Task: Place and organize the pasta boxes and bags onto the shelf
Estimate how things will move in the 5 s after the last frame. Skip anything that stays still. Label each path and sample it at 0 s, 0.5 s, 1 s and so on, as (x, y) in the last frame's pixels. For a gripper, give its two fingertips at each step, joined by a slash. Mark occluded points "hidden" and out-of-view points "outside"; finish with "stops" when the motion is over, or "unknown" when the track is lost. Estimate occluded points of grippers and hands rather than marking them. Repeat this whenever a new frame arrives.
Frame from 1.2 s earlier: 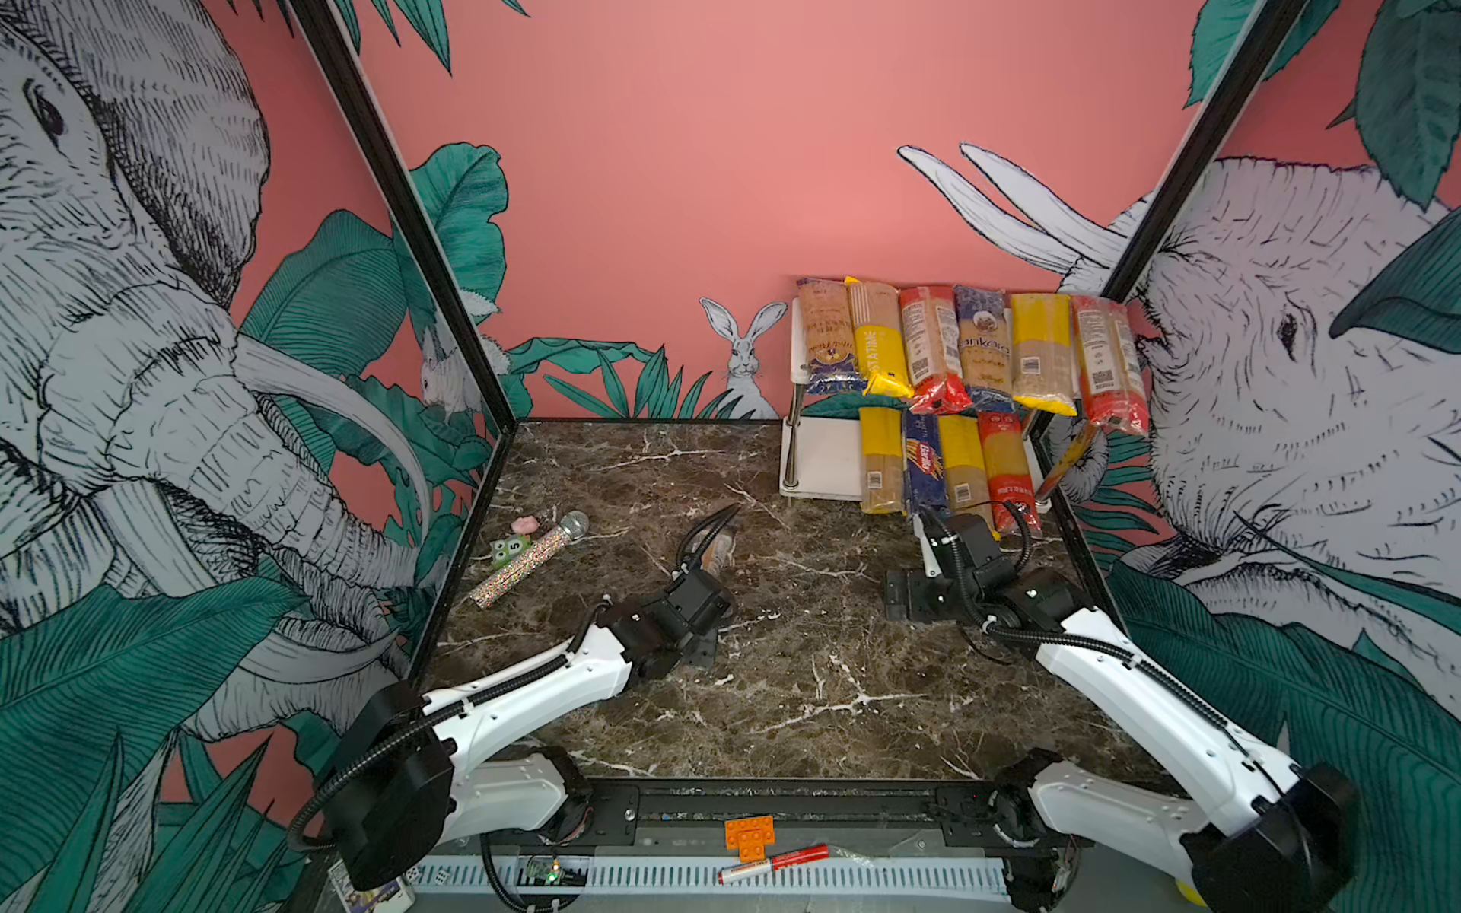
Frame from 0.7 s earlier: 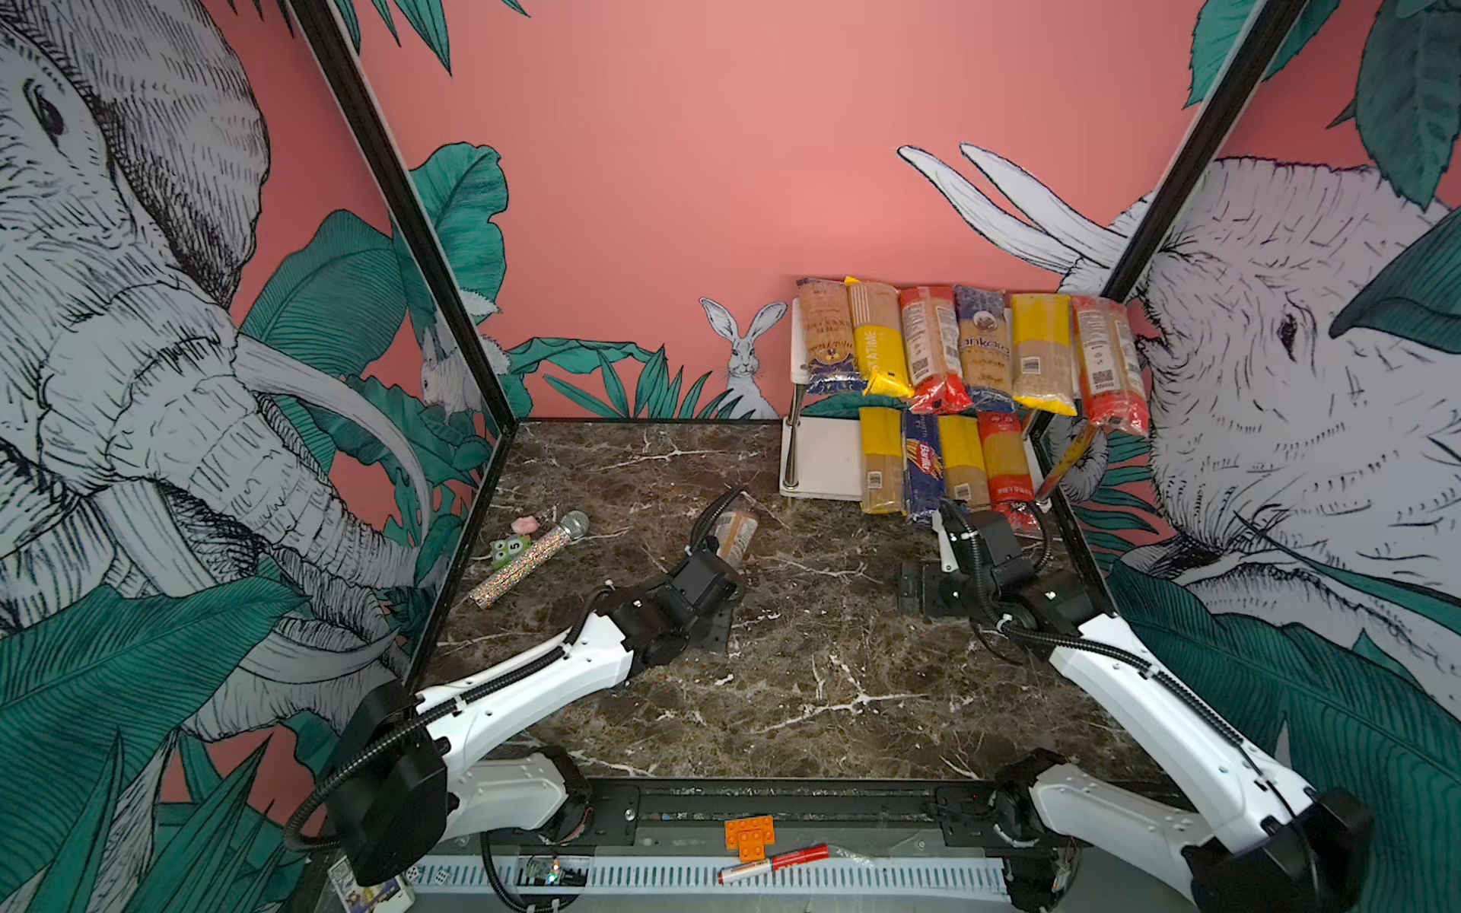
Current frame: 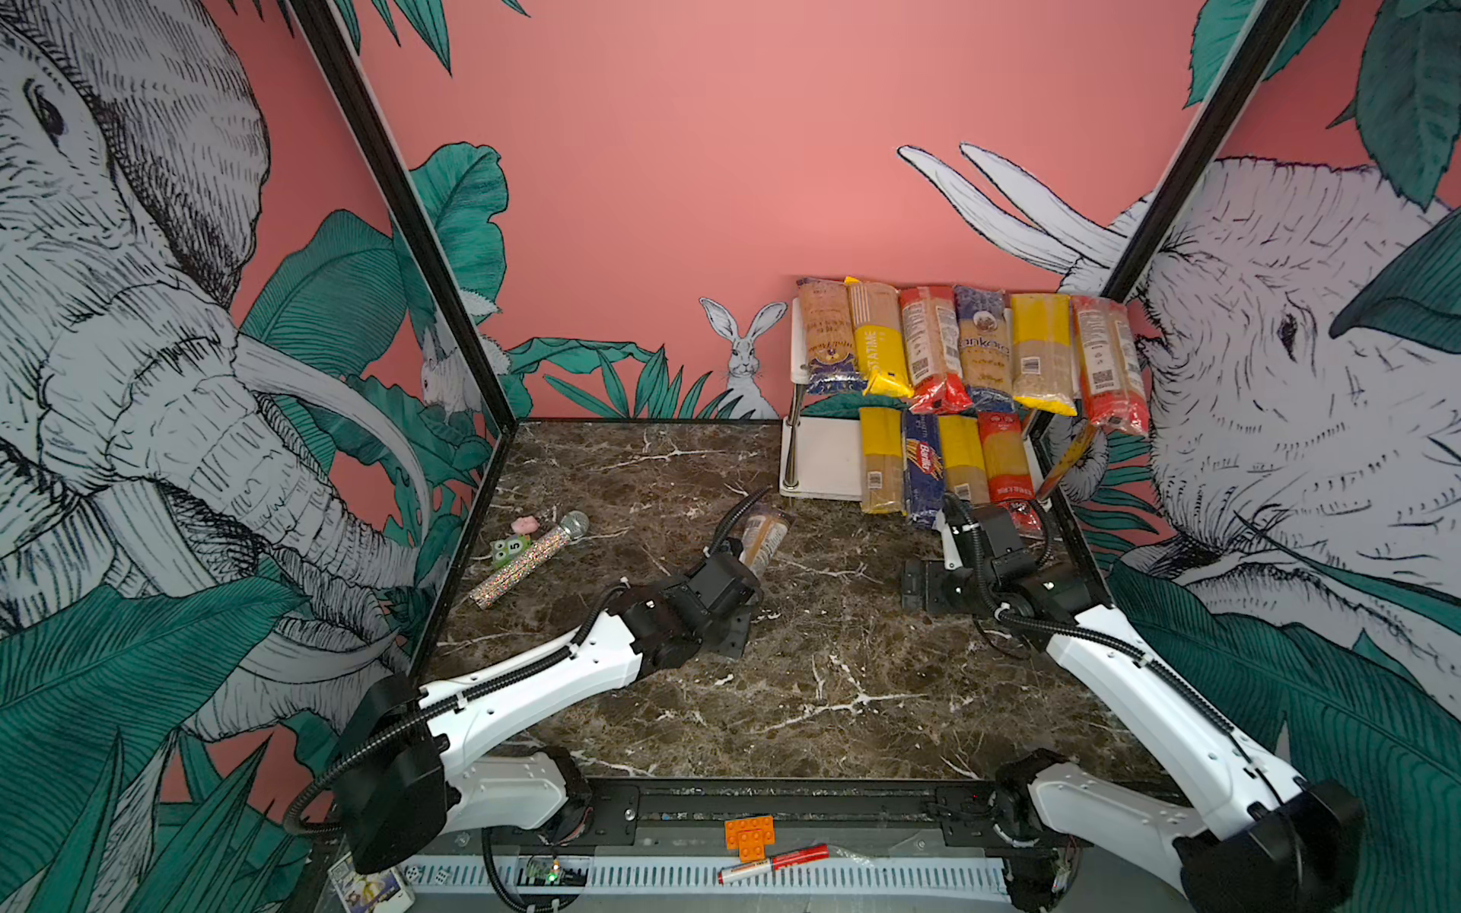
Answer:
clear spaghetti bag with dark blue end: (751, 564) (771, 562) (795, 544) (831, 507) (840, 456) (842, 447) (842, 454) (841, 461) stops
robot's left gripper: (724, 615)/(741, 620) (746, 607)/(762, 612) (763, 592)/(779, 598) (809, 552)/(825, 559) (812, 496)/(828, 499) (832, 481)/(847, 481) (834, 479)/(850, 477) (819, 480)/(867, 475) (790, 501)/(846, 508) (630, 525)/(694, 529) (536, 571)/(600, 560)
robot's right gripper: (900, 580)/(957, 584) (917, 580)/(976, 585) (932, 591)/(993, 597) (953, 599)/(1018, 609) (986, 611)/(1055, 630) (1011, 611)/(1084, 636) (1032, 619)/(1111, 645) (1033, 624)/(1113, 644) (1002, 619)/(1076, 636) (961, 590)/(1028, 599) (948, 565)/(1012, 567)

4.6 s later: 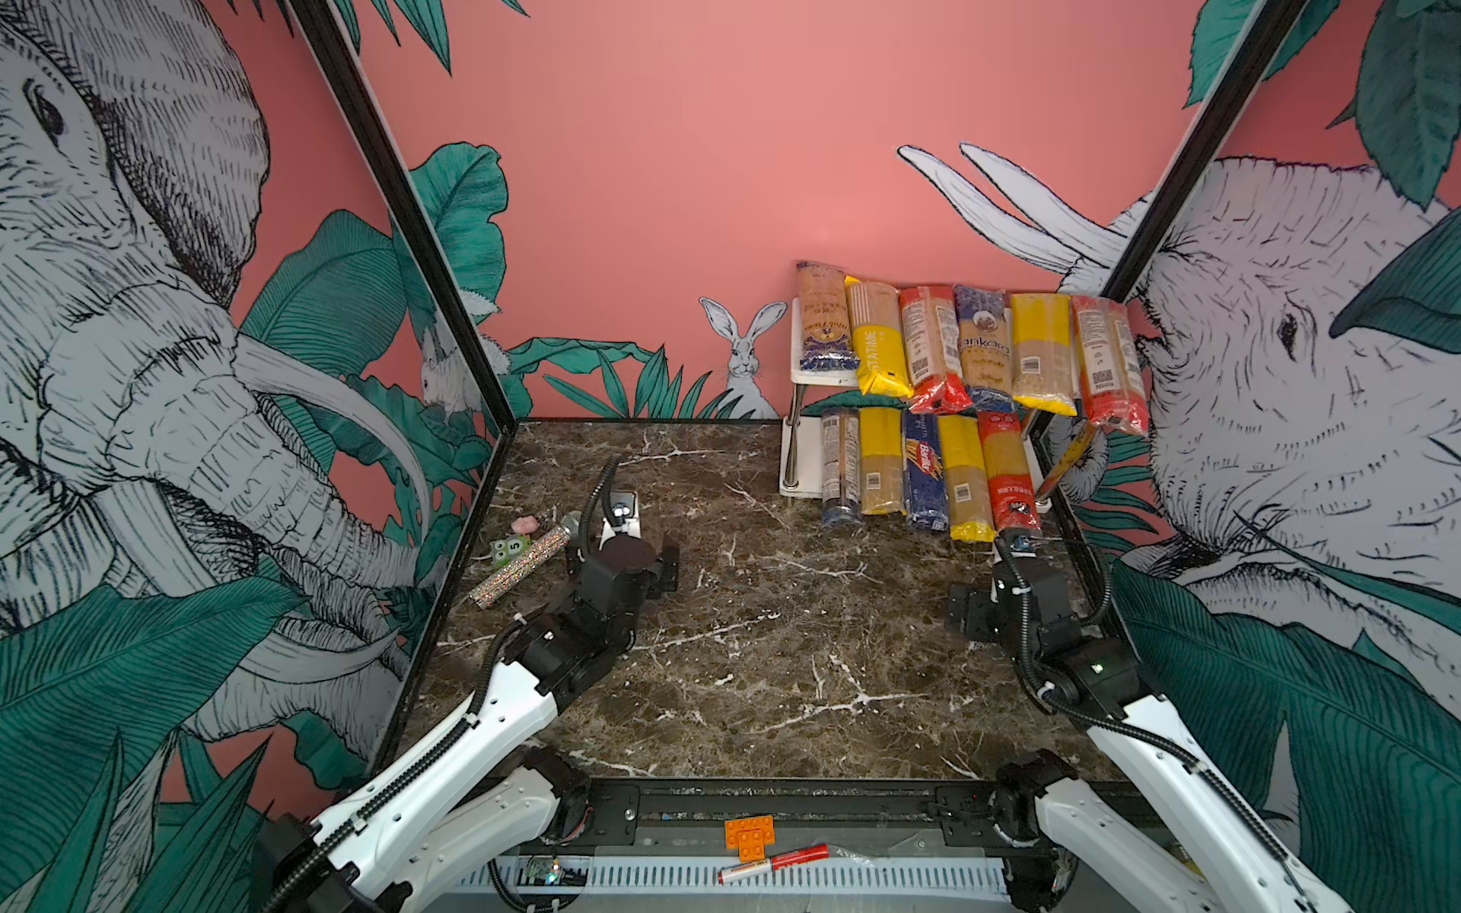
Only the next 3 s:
robot's left gripper: (598, 535)/(663, 537) (522, 572)/(584, 556) (505, 577)/(561, 554) (532, 556)/(587, 545) (561, 541)/(615, 541) stops
robot's right gripper: (953, 587)/(1018, 594) (947, 563)/(1010, 566) (974, 568)/(1035, 580) (965, 554)/(1022, 565) (954, 542)/(1009, 549) stops

